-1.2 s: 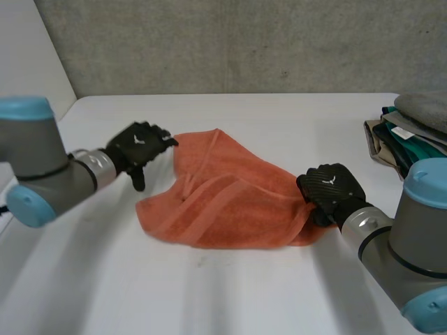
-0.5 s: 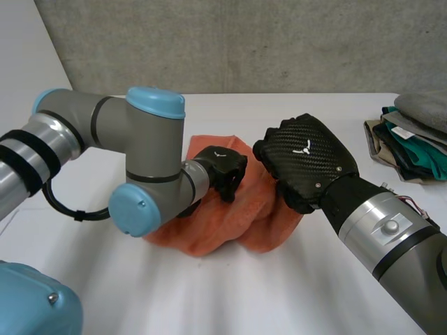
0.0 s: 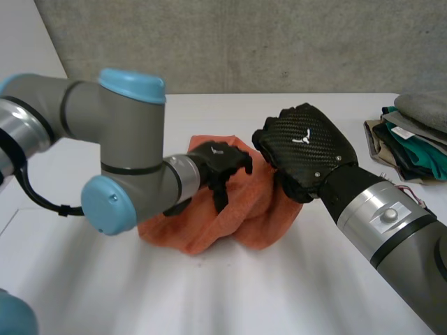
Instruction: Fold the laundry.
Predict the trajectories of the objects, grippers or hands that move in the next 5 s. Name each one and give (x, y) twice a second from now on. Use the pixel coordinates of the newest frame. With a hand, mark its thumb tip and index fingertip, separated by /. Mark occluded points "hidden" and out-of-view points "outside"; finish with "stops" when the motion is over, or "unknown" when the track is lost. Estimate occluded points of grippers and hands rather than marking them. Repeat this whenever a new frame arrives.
orange towel: (220, 198) (226, 160) (212, 187) (194, 156) (192, 110) (214, 69) (229, 63) (233, 105) (237, 148) (238, 165) (234, 161)
left robot hand: (221, 209)/(249, 171) (195, 95)/(200, 71) (149, 151)/(156, 134) (149, 87)/(157, 76) (156, 22)/(163, 15) outside outside outside (135, 199)/(147, 174) (130, 194)/(141, 174) (123, 179)/(134, 162)
right robot hand: (285, 188)/(270, 163) (289, 161)/(273, 134) (282, 191)/(262, 130) (264, 215)/(262, 174) (274, 182)/(285, 166) (330, 70)/(335, 62) (357, 31)/(356, 26) (340, 102)/(335, 91) (323, 174)/(314, 156) (317, 200)/(305, 178) (322, 189)/(309, 167)

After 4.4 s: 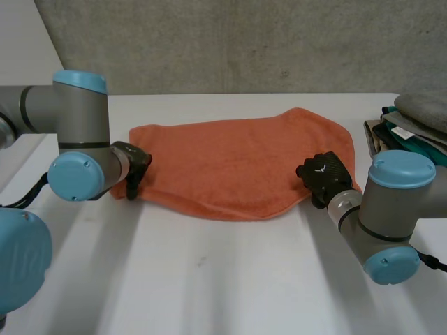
orange towel: (238, 165) (235, 162) (232, 158) (229, 176) (229, 176) (222, 170) (230, 42) (218, 145) (222, 144) (213, 173) (227, 104)
left robot hand: (131, 197)/(142, 176) (125, 182)/(135, 165) (118, 167)/(129, 154) (103, 179)/(112, 167) (118, 197)/(128, 181) (117, 154)/(125, 140) (78, 46)/(75, 34) (92, 127)/(91, 117) (81, 119)/(80, 110) (63, 117)/(70, 102) (79, 72)/(80, 61)
right robot hand: (316, 202)/(304, 181) (321, 191)/(308, 169) (327, 180)/(312, 158) (325, 184)/(311, 164) (311, 183)/(299, 164) (309, 141)/(298, 121) (316, 72)/(305, 42) (313, 173)/(309, 152) (331, 170)/(332, 157) (378, 144)/(363, 126) (361, 78)/(353, 58)

